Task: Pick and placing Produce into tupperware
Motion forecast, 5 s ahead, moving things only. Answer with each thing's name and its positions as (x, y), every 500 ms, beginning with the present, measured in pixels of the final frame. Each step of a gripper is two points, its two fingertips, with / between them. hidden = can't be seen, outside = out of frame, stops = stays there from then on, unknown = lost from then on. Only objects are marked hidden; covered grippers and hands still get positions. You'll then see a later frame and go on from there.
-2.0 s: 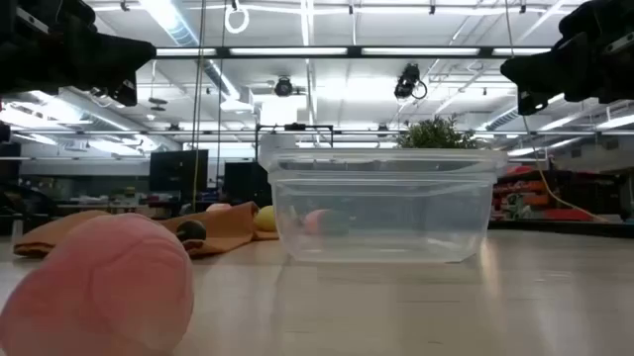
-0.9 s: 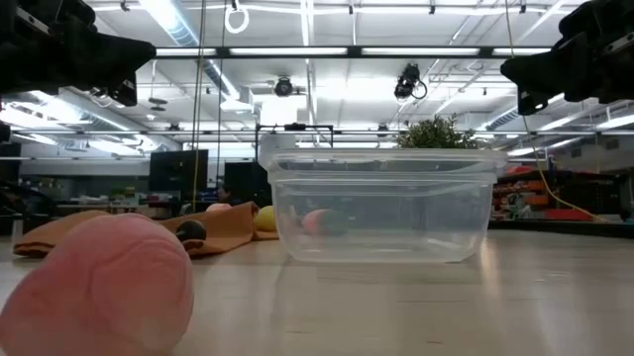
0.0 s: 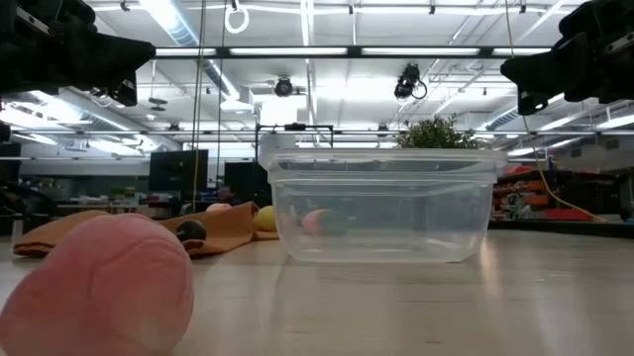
robot's left gripper: (156, 53)/(154, 51) (156, 54)/(153, 51) (156, 54)/(153, 51) (156, 53)/(154, 52) (156, 54)/(153, 52) (156, 54)/(153, 51) outside outside outside outside outside
robot's right gripper: (503, 69)/(503, 69) (503, 69)/(503, 69) (503, 69)/(503, 69) (503, 69)/(503, 69) (503, 69)/(503, 69) (503, 62)/(503, 62) outside outside outside outside outside

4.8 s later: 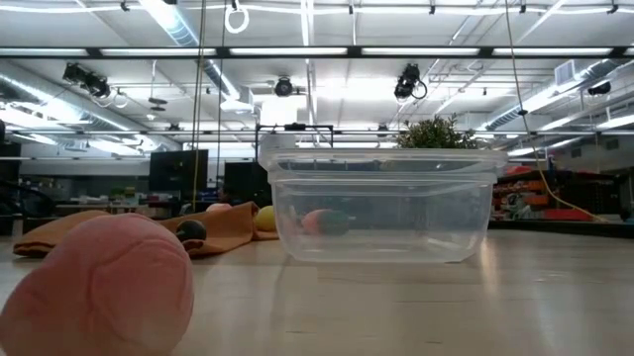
robot's left gripper: outside outside (241, 41)/(242, 40) (244, 78)/(246, 76) (225, 133)/(230, 129) (187, 155)/(200, 150) (167, 178)/(183, 175) (164, 197)/(179, 195) (177, 203)/(188, 202) (183, 218)/(192, 218) (181, 225)/(192, 227)
robot's right gripper: outside outside (362, 1)/(362, 1) (370, 19)/(370, 19) stops

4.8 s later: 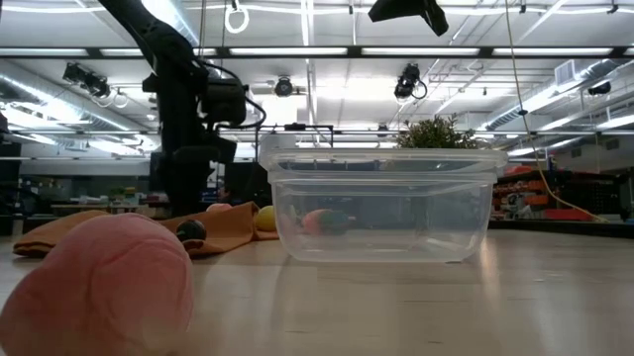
red toy cherry: hidden hidden hidden hidden hidden hidden (238, 179) (280, 117) (316, 94) (341, 104) (325, 148)
robot's left gripper: (186, 219)/(196, 220) (183, 225)/(194, 227) (181, 230)/(192, 232) (182, 230)/(191, 232) (181, 230)/(186, 232) (181, 221)/(186, 222) (240, 168)/(246, 164) (286, 123)/(291, 115) (325, 97)/(332, 84) (362, 105)/(366, 92) (331, 148)/(334, 138)
robot's right gripper: (370, 19)/(370, 19) (370, 19)/(370, 19) (370, 19)/(370, 20) (370, 20)/(370, 20) (370, 20)/(370, 20) (370, 20)/(370, 20) (372, 19)/(372, 19) (397, 30)/(397, 30) (410, 38)/(410, 38) (412, 37)/(412, 37) (421, 35)/(421, 35)

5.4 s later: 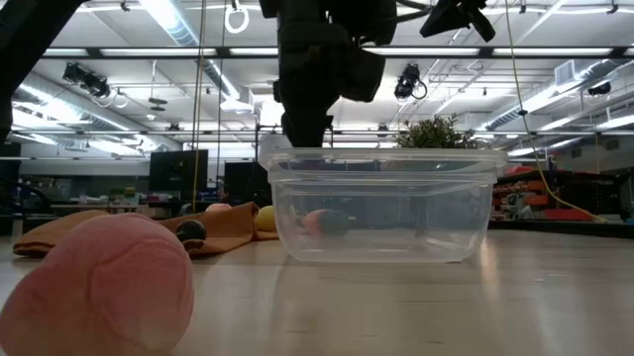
red toy cherry: (310, 170) (317, 174) (318, 192) (314, 205) (309, 219) (305, 232) stops
robot's left gripper: (312, 176)/(313, 167) (326, 182)/(328, 176) (321, 204)/(322, 201) (325, 205)/(325, 201) (327, 204)/(327, 201) (304, 158)/(302, 153) (268, 140)/(266, 134) (306, 99)/(308, 95) (309, 113)/(310, 112) (197, 89)/(197, 87) (155, 109)/(153, 105)

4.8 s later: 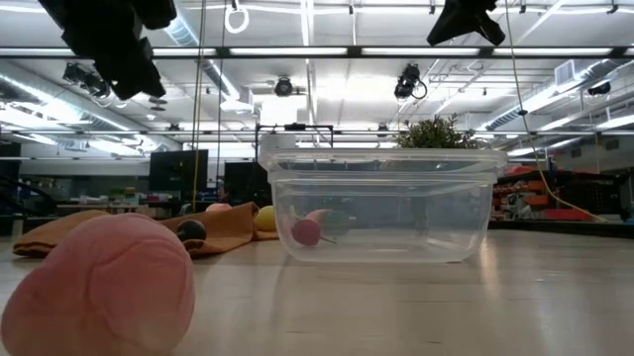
robot's left gripper: (163, 96)/(162, 94) (195, 135)/(191, 130) (228, 177)/(223, 173) (203, 203)/(208, 200) (187, 211)/(197, 207) (201, 216)/(212, 212) (186, 230)/(193, 230) (192, 230)/(199, 230) (190, 241)/(195, 243) stops

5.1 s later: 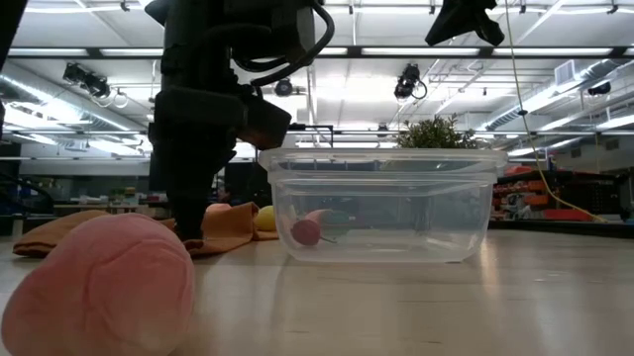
dark toy cherry: (188, 232) (225, 174) (263, 115) (285, 130) (307, 144) (325, 161) (327, 184) (327, 208) (326, 226) stops
robot's left gripper: (189, 240)/(191, 242) (211, 190)/(211, 187) (266, 124)/(270, 116) (290, 111)/(294, 102) (329, 123)/(333, 114) (325, 176)/(327, 173) (340, 187)/(342, 185) (328, 215)/(329, 216) (321, 231)/(321, 235) (315, 227)/(314, 230) (325, 146)/(325, 139)

